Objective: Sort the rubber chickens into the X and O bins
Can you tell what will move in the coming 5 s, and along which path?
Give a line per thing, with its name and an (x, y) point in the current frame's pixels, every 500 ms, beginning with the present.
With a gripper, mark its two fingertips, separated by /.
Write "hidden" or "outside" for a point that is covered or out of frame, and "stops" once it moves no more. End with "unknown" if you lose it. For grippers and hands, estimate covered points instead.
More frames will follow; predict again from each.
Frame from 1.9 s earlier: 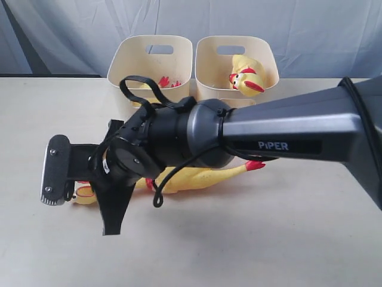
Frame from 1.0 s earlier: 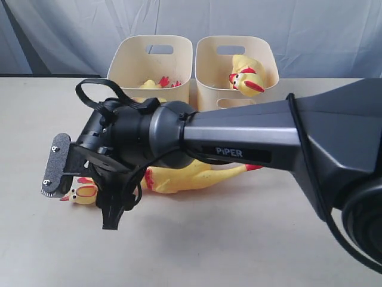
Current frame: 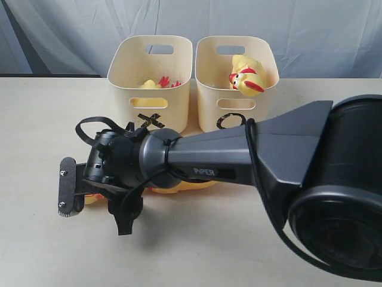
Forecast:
whole yellow rubber chicken: (172, 177) (172, 183) (173, 189) (140, 170) (138, 130) (183, 87) (237, 44) (268, 14) (256, 6) (234, 7) (227, 10)
robot's right gripper: (127, 205)/(127, 176) (126, 195)/(125, 180) (128, 195)/(129, 182) (70, 136)/(80, 124) (79, 70)/(92, 64) outside outside outside outside outside outside

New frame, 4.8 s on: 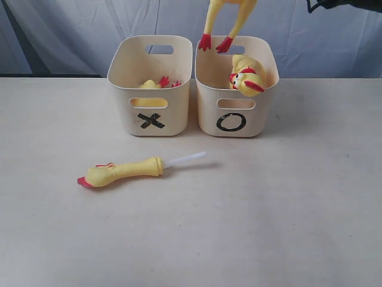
whole yellow rubber chicken: (229, 9) (225, 11) (222, 21) (219, 37) (220, 48) (221, 53) (221, 54) (222, 55) (224, 62) stops
robot's right gripper: outside outside outside outside outside (221, 6)/(228, 6) (221, 9)/(227, 9) (216, 12)/(236, 12) (220, 9)/(239, 9) outside outside

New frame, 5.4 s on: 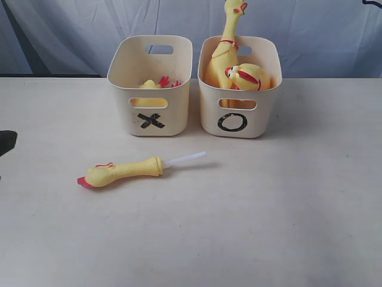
rubber chicken head with white tube: (134, 170) (134, 170) (134, 170) (134, 170) (134, 170) (134, 170) (134, 170) (134, 170) (134, 171) (132, 171) (125, 164)
robot's left gripper: outside/(17, 142) (33, 115)/(62, 135) (75, 128)/(93, 153) (108, 130)/(120, 155) (114, 143)/(126, 173) (123, 141)/(133, 170) (124, 151)/(125, 182) (125, 159)/(125, 187) (127, 165)/(127, 188) (127, 171)/(126, 184) (119, 166)/(121, 177)
robot's right gripper: outside outside (343, 14)/(343, 14) (338, 100)/(338, 100) (336, 114)/(336, 114) (337, 115)/(337, 115) (332, 119)/(332, 119) stops

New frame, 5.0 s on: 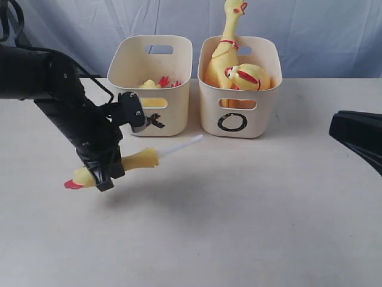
rubber chicken head with white tube: (125, 164) (109, 127) (128, 27) (150, 33) (151, 51) (147, 60) (143, 70) stops
robot's left gripper: (119, 166)/(121, 177) (100, 135)/(107, 145) (130, 18)/(141, 24) (142, 31)/(151, 37) (145, 61)/(152, 67) (138, 60)/(156, 71) (131, 48)/(150, 60) (123, 40)/(123, 40) (92, 49)/(92, 49) (34, 69)/(34, 69) outside
robot's right gripper: (330, 120)/(330, 120) (329, 121)/(329, 121) (327, 124)/(327, 124) (326, 124)/(326, 124) (326, 124)/(326, 124) (326, 124)/(326, 124) (326, 125)/(326, 125) (322, 129)/(322, 129) (321, 130)/(321, 130) (321, 131)/(321, 131) (344, 125)/(344, 125)

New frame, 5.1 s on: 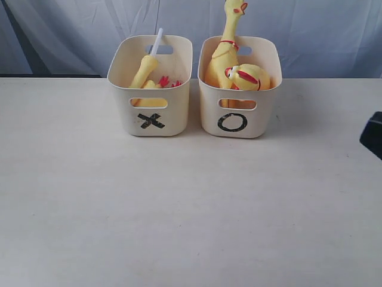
robot's right gripper: (362, 125)/(362, 125) outside outside outside outside outside outside outside outside outside outside

